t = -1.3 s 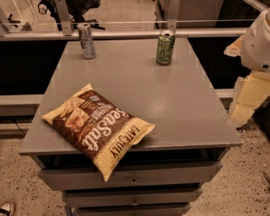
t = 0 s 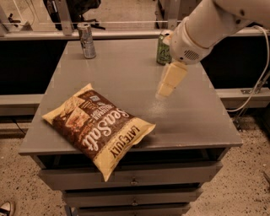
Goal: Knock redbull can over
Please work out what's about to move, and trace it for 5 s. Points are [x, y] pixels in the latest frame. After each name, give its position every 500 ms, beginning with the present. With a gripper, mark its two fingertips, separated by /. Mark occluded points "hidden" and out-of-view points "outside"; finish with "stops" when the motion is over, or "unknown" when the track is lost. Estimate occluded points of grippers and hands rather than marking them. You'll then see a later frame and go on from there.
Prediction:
silver Red Bull can: [87, 41] [87, 41] [87, 41] [87, 41] [87, 41] [87, 41] [87, 41] [87, 41] [86, 41] [96, 38] [111, 37]
robot gripper: [159, 97]/[164, 41] [140, 85]/[148, 31] [135, 84]/[145, 32] [111, 74]/[125, 29] [92, 60]/[111, 24] [84, 54]/[103, 24] [75, 48]/[94, 24] [71, 42]/[85, 26] [74, 35]/[81, 29] [85, 31]/[90, 25] [100, 35]/[104, 27]

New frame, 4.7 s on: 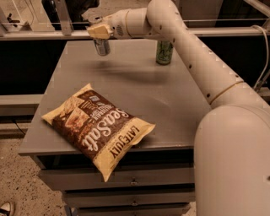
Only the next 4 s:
silver Red Bull can: [100, 36] [117, 39] [133, 45] [135, 54] [132, 64] [125, 69] [121, 73] [114, 76] [113, 79]
robot gripper: [89, 30]/[93, 24] [106, 38]/[108, 29] [122, 47]/[121, 37] [125, 58]/[124, 47] [122, 69]/[121, 57] [116, 75]/[115, 63] [112, 80]/[111, 67] [115, 87]/[110, 53] [119, 87]/[116, 48]

